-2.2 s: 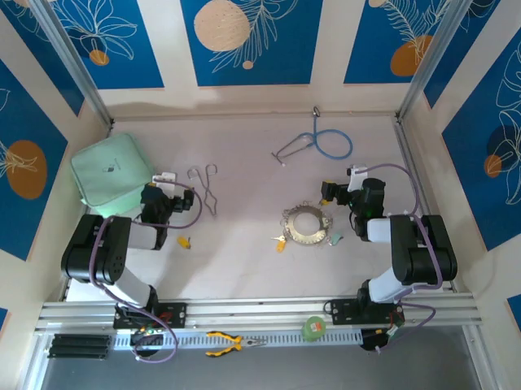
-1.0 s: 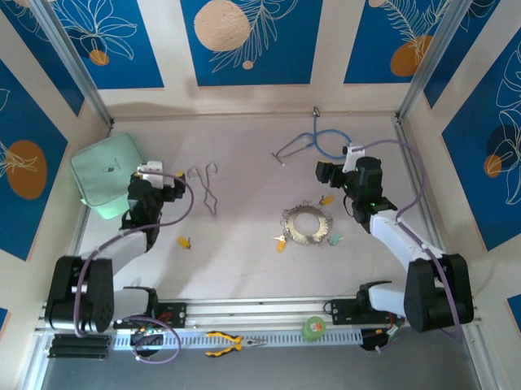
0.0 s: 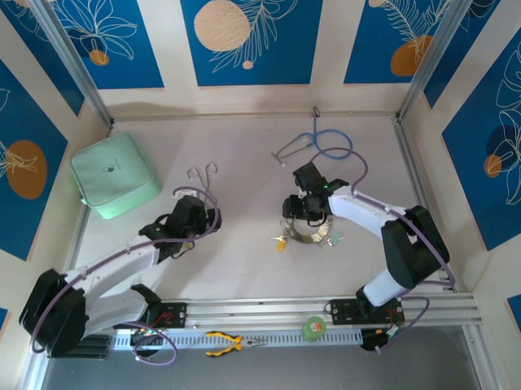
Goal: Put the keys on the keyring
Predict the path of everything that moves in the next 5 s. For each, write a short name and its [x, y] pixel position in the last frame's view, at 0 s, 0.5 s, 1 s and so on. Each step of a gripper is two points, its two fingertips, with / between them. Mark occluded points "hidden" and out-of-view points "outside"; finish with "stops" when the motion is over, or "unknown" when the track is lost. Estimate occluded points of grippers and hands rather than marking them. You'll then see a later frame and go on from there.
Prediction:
metal ring disc with tagged keys: [307, 225] [307, 225] [307, 225] [307, 225] [302, 223] [283, 223] [261, 239] [259, 242] stops
robot's left gripper: [190, 217]/[214, 214] [210, 203]/[233, 202] [212, 199]/[235, 198] [212, 199]/[235, 198] [211, 197]/[234, 197] [212, 188]/[232, 198] [240, 209]/[245, 223] [253, 222]/[254, 231] [255, 227]/[256, 229] [255, 231]/[255, 232] [256, 231]/[256, 232]
robot's right gripper: [289, 213]/[303, 214] [308, 196]/[317, 196] [307, 202]/[314, 201] [311, 206]/[314, 205] [307, 200]/[307, 200] [279, 201]/[279, 201] [266, 222]/[266, 222] [261, 228]/[261, 228] [258, 227]/[258, 227] [265, 230]/[265, 221] [265, 233]/[265, 226]

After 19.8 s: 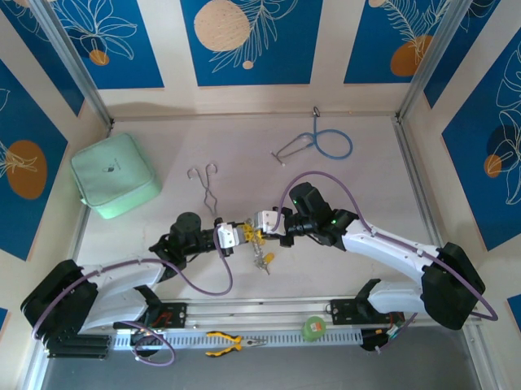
metal ring disc with tagged keys: [257, 245] [258, 245] [252, 233] [224, 198] [189, 188] [185, 190] [185, 191] [193, 195] [219, 208] [241, 223] [246, 230]
key with yellow tag: hidden hidden hidden [185, 242] [185, 242] [185, 242] [184, 244] [203, 245] [253, 239] [284, 238] [285, 238]
robot's left gripper: [253, 230]/[253, 233] [253, 231]/[253, 232] [246, 216]/[246, 216] [214, 174]/[215, 174] [171, 171]/[172, 172] [169, 175]/[169, 175] [168, 176]/[169, 176] [174, 177]/[174, 177] [210, 190]/[211, 190] [240, 214]/[241, 214] [243, 217]/[244, 218]
robot's right gripper: [258, 232]/[258, 231] [258, 232]/[258, 229] [275, 210]/[280, 200] [257, 216]/[260, 209] [208, 252]/[210, 244] [192, 252]/[194, 242] [189, 248]/[190, 244] [204, 251]/[204, 251] [269, 239]/[269, 239] [293, 243]/[294, 243] [289, 243]/[295, 242]

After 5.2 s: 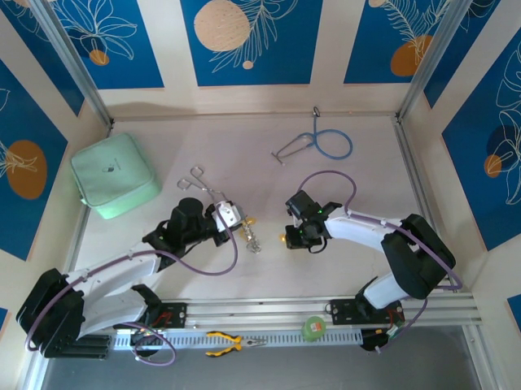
metal ring disc with tagged keys: [247, 232] [247, 232] [247, 232] [247, 232] [247, 232] [250, 237] [256, 247] [259, 247] [262, 248] stops
key with yellow tag: [286, 238] [291, 237] [291, 236] [291, 236] [291, 236] hidden [276, 229] [274, 230] [271, 231] stops
robot's left gripper: [244, 217]/[244, 217] [244, 217]/[244, 217] [244, 217]/[244, 217] [244, 217]/[244, 217] [244, 217]/[244, 217] [243, 216]/[244, 217] [252, 232]/[252, 233] [260, 233]/[261, 233] stops
robot's right gripper: [292, 244]/[296, 243] [296, 245]/[298, 245] [295, 243]/[299, 243] [296, 242]/[298, 242] [296, 242]/[298, 242] [287, 233]/[287, 233] [278, 226]/[278, 226] [271, 234]/[271, 234] [270, 233]/[270, 233] [268, 231]/[268, 231] [268, 229]/[268, 229]

